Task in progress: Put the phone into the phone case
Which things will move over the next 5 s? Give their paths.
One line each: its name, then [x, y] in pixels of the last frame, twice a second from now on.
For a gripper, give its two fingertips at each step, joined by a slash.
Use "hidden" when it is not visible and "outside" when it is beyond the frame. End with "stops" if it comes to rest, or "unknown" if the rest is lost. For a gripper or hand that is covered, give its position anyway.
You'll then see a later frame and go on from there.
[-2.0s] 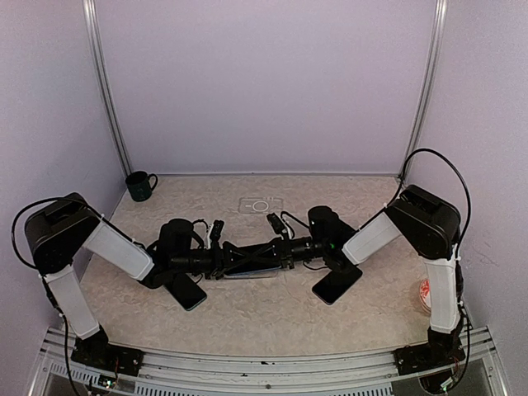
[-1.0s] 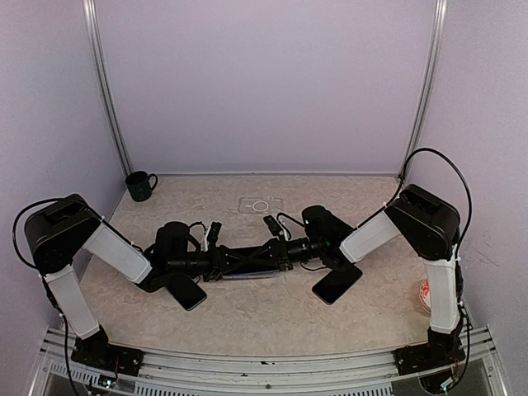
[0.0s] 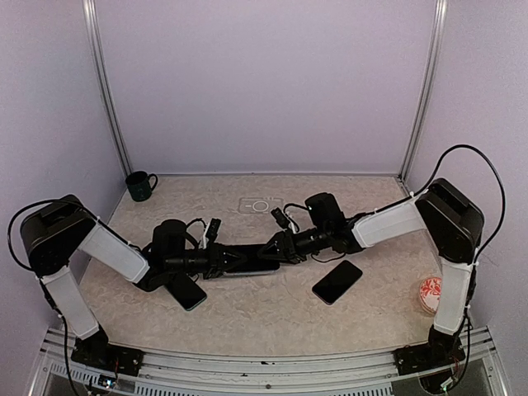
black phone in clear case: [248, 259] [248, 253] [248, 247] [250, 249] [251, 250] [251, 251] [252, 254] [254, 256] [257, 255] [260, 254] [261, 253]
robot's left gripper: [244, 261]/[246, 259] [243, 256]/[245, 255] [242, 249]/[243, 248] [242, 251]/[242, 251] stops
robot's right gripper: [260, 254]/[268, 258] [272, 247]/[280, 248] [280, 249]/[284, 249] [284, 248]/[281, 248] [282, 252]/[280, 251] [281, 252]/[280, 252] [281, 256]/[280, 256] [283, 256]/[282, 256] [287, 252]/[287, 252] [290, 251]/[290, 251] [292, 249]/[292, 249]

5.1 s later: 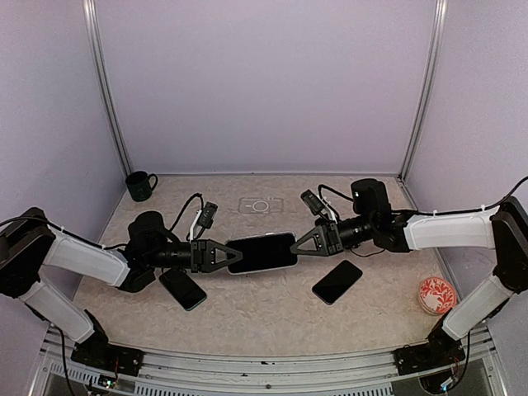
black phone in clear case: [262, 253] [262, 256] [262, 261] [262, 263] [263, 265] [263, 266] [265, 271] [269, 276] [273, 281] [276, 284] [277, 286]
robot's left gripper: [241, 255]/[241, 255] [241, 257]/[241, 258] [242, 262]/[242, 263] [242, 264]/[243, 265] [243, 265]/[243, 266] [243, 265]/[244, 266] [246, 268]/[246, 269] [249, 275]/[250, 276] [256, 279]/[256, 280] stops
robot's right gripper: [292, 249]/[292, 249] [293, 248]/[293, 248] [293, 249]/[294, 249] [292, 250]/[293, 249] [292, 251]/[292, 251] [292, 251]/[292, 251] [289, 256]/[291, 253] [280, 261]/[282, 254] [278, 266]/[281, 259] [276, 273]/[278, 266] [276, 274]/[277, 269]

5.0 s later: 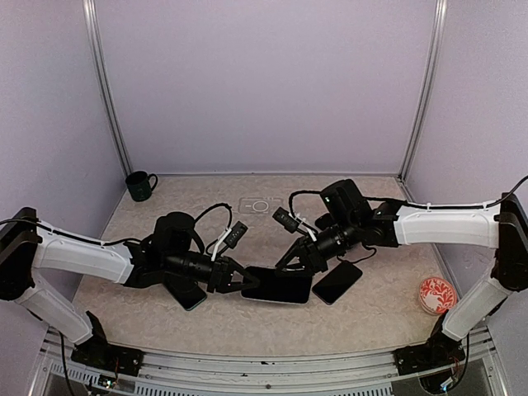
black phone in clear case: [277, 285] [277, 290] [276, 289] [277, 292] [279, 295] [280, 298] [281, 301] [282, 301] [282, 301] [283, 296] [287, 283]
robot's left gripper: [257, 281]/[258, 283] [257, 285]/[258, 286] [257, 284]/[258, 286] [258, 287]/[259, 288] [257, 290]/[257, 291] [255, 273]/[257, 279] [256, 274]/[258, 281] [258, 279]/[260, 284] [259, 278]/[262, 286] [241, 256]/[253, 274] [222, 246]/[238, 257]
robot's right gripper: [276, 274]/[277, 269] [276, 276]/[276, 274] [272, 280]/[274, 273] [267, 284]/[268, 280] [269, 288]/[269, 287] [272, 292]/[272, 291] [273, 293]/[273, 292] [273, 293]/[273, 291] [274, 294]/[274, 293] [274, 288]/[275, 287] [279, 274]/[280, 272]

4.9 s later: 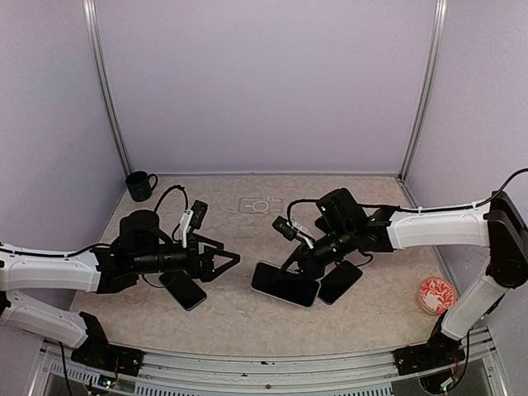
black phone in clear case: [285, 285] [298, 269] [313, 255] [322, 246] [326, 241] [327, 238] [357, 226] [372, 211] [378, 197] [371, 198] [370, 200]
robot's left gripper: [223, 247]/[238, 258] [217, 245]/[233, 254] [215, 245]/[232, 253] [213, 244]/[231, 250] [206, 242]/[224, 245] [203, 244]/[222, 247] [202, 246]/[220, 249] [201, 247]/[219, 249] [200, 248]/[217, 250] stops
robot's right gripper: [279, 275]/[280, 274] [293, 257]/[294, 256] [309, 243]/[310, 242] [320, 234]/[321, 234] [324, 229]/[326, 229] [326, 226]/[328, 226] [357, 217]/[359, 217] [387, 204]/[388, 206] [379, 188]/[381, 189] [371, 191]/[372, 192] [371, 192]/[373, 193]

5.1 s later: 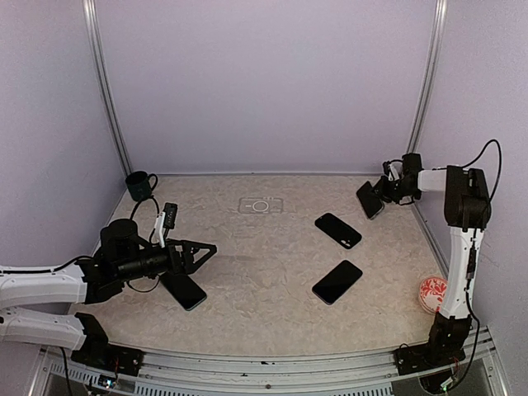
black phone case: [338, 230] [338, 230] [338, 230] [338, 230] [338, 230] [338, 230] [338, 230] [338, 230] [338, 230] [335, 231] [311, 234]
robot's left gripper: [199, 246]/[215, 248] [198, 247]/[215, 249] [197, 248]/[213, 250] [197, 249]/[213, 251] [197, 250]/[213, 251] [193, 251]/[209, 253] [184, 246]/[199, 248] [185, 248]/[201, 248] [185, 248]/[200, 248] [186, 249]/[201, 249] [188, 250]/[203, 250]
robot's right gripper: [370, 193]/[373, 194] [371, 194]/[376, 196] [373, 196]/[379, 199] [374, 194]/[382, 198] [376, 187]/[386, 190] [324, 186]/[336, 184] [328, 208]/[344, 205] [330, 219]/[344, 215] [343, 224]/[360, 222] [339, 232]/[354, 233] [310, 247]/[324, 247]

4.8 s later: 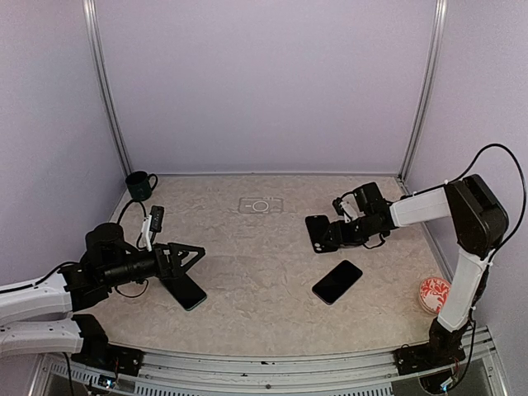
black phone case: [321, 233] [291, 234] [290, 234] [290, 234] [290, 234] [281, 241] stops
robot's left gripper: [188, 250]/[203, 251] [188, 250]/[202, 250] [186, 248]/[200, 248] [187, 250]/[201, 249] [188, 251]/[203, 250] [191, 252]/[206, 251] [197, 254]/[213, 254] [252, 254]/[271, 259] [291, 266]/[311, 273] [306, 280]/[325, 289] [311, 284]/[330, 293]
robot's right gripper: [323, 241]/[337, 241] [279, 249]/[293, 246] [273, 232]/[288, 229] [303, 211]/[316, 208] [305, 225]/[313, 223] [298, 240]/[306, 237] [308, 238]/[324, 236] [329, 258]/[353, 262] [340, 268]/[363, 274] [342, 275]/[366, 281] [336, 273]/[361, 279]

